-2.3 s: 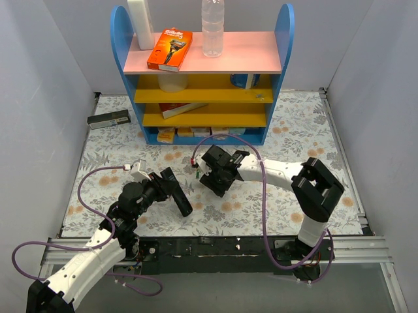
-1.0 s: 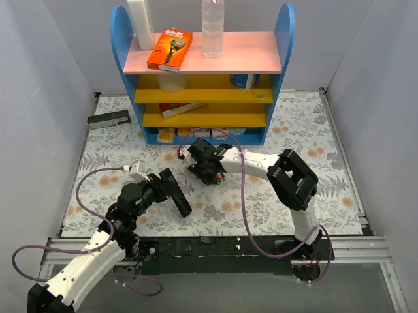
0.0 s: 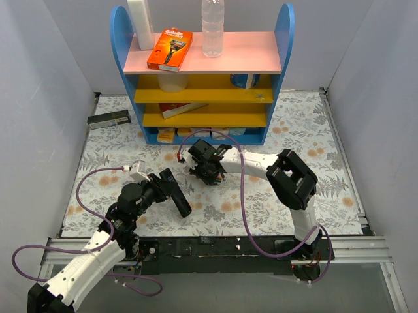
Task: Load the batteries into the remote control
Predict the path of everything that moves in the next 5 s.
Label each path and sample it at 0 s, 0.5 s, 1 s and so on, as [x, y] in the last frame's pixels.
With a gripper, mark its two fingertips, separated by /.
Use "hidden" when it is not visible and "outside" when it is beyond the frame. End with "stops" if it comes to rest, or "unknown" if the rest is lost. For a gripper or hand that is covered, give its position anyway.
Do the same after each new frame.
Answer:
black remote control: [176, 192] [176, 192] [176, 193] [176, 193] [177, 192] [179, 191] [185, 187] [194, 176] [201, 159] stops
small dark battery: hidden hidden hidden [233, 192] [235, 192] [236, 193] [235, 187] [218, 168] [211, 169] stops
robot's left gripper: [173, 182]/[176, 182] [173, 183]/[176, 182] [174, 183]/[176, 182] [174, 183]/[177, 182] [175, 182]/[178, 181] [176, 182]/[179, 181] [184, 178]/[185, 178] [193, 164]/[195, 164] [201, 147]/[201, 147] stops
robot's right gripper: [206, 183]/[207, 182] [211, 190]/[212, 189] [220, 198]/[220, 196] [220, 192]/[233, 185] [232, 189]/[242, 188] [236, 190]/[238, 190] [236, 181]/[236, 181] [213, 157]/[213, 157] [210, 163]/[210, 163] [209, 166]/[209, 166] [209, 168]/[209, 168]

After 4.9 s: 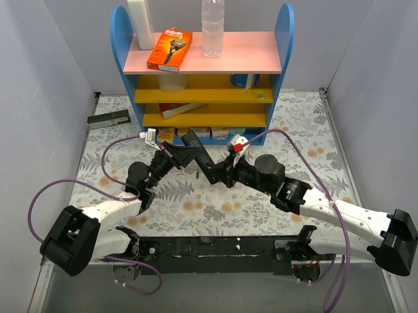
black remote control: [201, 157] [200, 158] [200, 158] [199, 158] [199, 156] [199, 155] [200, 159] [201, 163] [200, 164] stops
robot's right gripper: [210, 167]/[210, 167] [208, 169]/[208, 169] [206, 171]/[209, 169] [203, 175]/[209, 168] [201, 179]/[210, 167] [200, 181]/[209, 167] [205, 174]/[210, 167] [207, 172]/[211, 167] [206, 176]/[210, 168] [205, 182]/[208, 175] [206, 180]/[211, 172]

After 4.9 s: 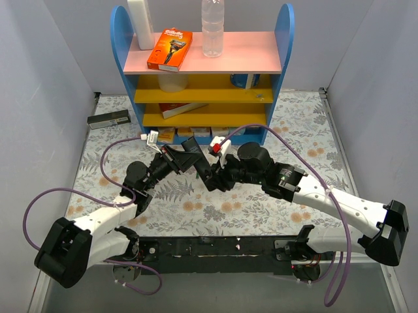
black remote control: [199, 164] [193, 171] [188, 174] [194, 178] [193, 180] [191, 180] [188, 181] stops
small dark battery: hidden hidden hidden hidden hidden [229, 210] [241, 217] [247, 222] [245, 225] stops
robot's left gripper: [201, 153]/[202, 154] [196, 158]/[198, 159] [188, 167]/[191, 167] [192, 170]/[196, 169] [193, 170]/[196, 170] [187, 173]/[191, 173] [186, 168]/[189, 167] [185, 171]/[188, 170] stops
robot's right gripper: [206, 180]/[210, 174] [218, 183]/[228, 174] [218, 194]/[229, 188] [214, 198]/[224, 193] [212, 195]/[221, 192] [216, 195]/[224, 193] [239, 203]/[253, 203] [249, 219]/[254, 220] [246, 217]/[249, 218] [240, 213]/[250, 217] [247, 224]/[254, 228]

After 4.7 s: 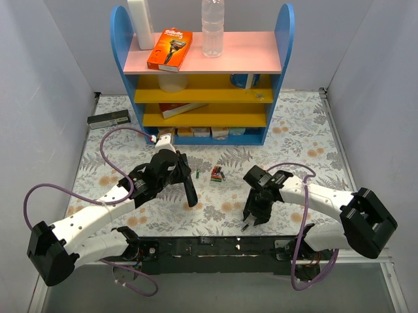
black remote control: [188, 181] [187, 182] [186, 184] [188, 184] [193, 177] [204, 174] [207, 168] [208, 166] [208, 164] stops
small dark battery: [245, 228] [245, 229] [242, 225] [227, 193] [220, 173] [216, 179] [213, 182] stops
robot's left gripper: [186, 170]/[189, 169] [185, 171]/[188, 170] [185, 173]/[188, 172] [186, 176]/[188, 175] [191, 167]/[192, 166] [205, 162]/[206, 163] [209, 157]/[209, 158] [210, 154]/[210, 155] stops
robot's right gripper: [244, 219]/[254, 224] [246, 225]/[251, 228] [244, 223]/[245, 224] [228, 184]/[229, 184] [221, 167]/[221, 167] [215, 176]/[215, 175] [210, 177]/[211, 177] [211, 177]/[211, 176] [211, 178]/[212, 178] [211, 180]/[212, 177] [209, 182]/[213, 176]

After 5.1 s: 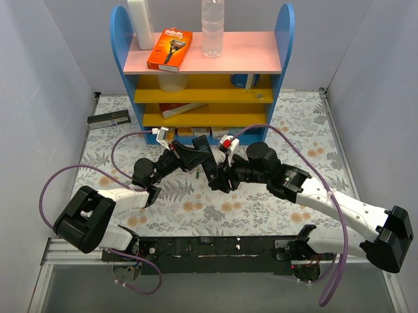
black remote control: [206, 162] [207, 164] [208, 164] [207, 164] [207, 165] [207, 166] [207, 166] [207, 166] [207, 166] [206, 166] [201, 170]
small dark battery: [212, 179] [214, 181] [216, 181] [215, 181] [214, 182] [214, 183] [213, 183] [213, 183] [213, 183] [212, 184] [208, 187]
robot's right gripper: [209, 182]/[213, 175] [212, 181]/[219, 171] [215, 179]/[219, 165] [216, 183]/[218, 171] [214, 183]/[214, 177] [213, 182]/[213, 179] [211, 182]/[211, 179] [210, 182]/[210, 179] [210, 182]/[210, 179] [210, 183]/[209, 180] [210, 191]/[210, 189]

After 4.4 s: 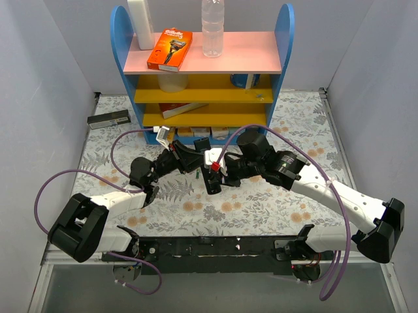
black remote control: [207, 166] [202, 169] [197, 172] [190, 178] [185, 181] [185, 185] [185, 185] [187, 184] [193, 178] [196, 168] [196, 167]
small dark battery: [213, 183] [209, 186] [205, 189] [198, 193] [193, 196] [192, 200] [193, 201] [195, 200] [203, 193] [206, 183] [206, 182]
small dark battery: hidden hidden hidden hidden [223, 175] hidden hidden [225, 176] [222, 177] [211, 182] [210, 182]
robot's left gripper: [211, 155]/[211, 156] [211, 152]/[211, 153] [207, 152]/[208, 153] [188, 167]/[190, 167] [184, 170]/[186, 170] [184, 174]/[186, 174] [184, 174]/[186, 174] [186, 173]/[188, 173] [192, 167]/[193, 166] [194, 156]/[195, 155] [194, 155]/[195, 155]
robot's right gripper: [210, 183]/[210, 180] [211, 191]/[210, 188] [211, 192]/[210, 186] [217, 176]/[220, 170] [225, 181]/[231, 177] [225, 182]/[231, 179] [223, 180]/[228, 177] [228, 178]/[228, 178] [222, 174]/[222, 174] [214, 185]/[214, 185] [213, 186]/[213, 186]

